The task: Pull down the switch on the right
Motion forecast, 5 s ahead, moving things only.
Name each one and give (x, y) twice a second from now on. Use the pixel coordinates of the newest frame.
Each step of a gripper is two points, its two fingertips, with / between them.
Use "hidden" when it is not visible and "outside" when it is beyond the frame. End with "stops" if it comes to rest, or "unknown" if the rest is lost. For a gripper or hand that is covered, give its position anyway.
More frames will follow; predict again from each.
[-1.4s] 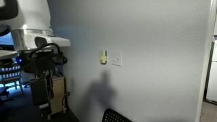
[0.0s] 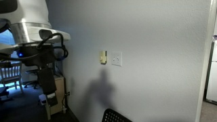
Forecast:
gripper: (54, 103)/(50, 94) (83, 78)/(68, 81) (100, 71)/(83, 75) (102, 67)/(86, 72) (107, 59)/(94, 66) (105, 57)/(93, 64) (105, 59)/(95, 67) (116, 55)/(112, 63) (116, 51)/(113, 59) (117, 53)/(113, 60) (116, 57)/(111, 63)

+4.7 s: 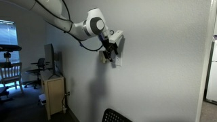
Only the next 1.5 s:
gripper: (117, 55)/(112, 61) (116, 57)/(111, 64) (117, 57)/(112, 64) (117, 61)/(111, 66)

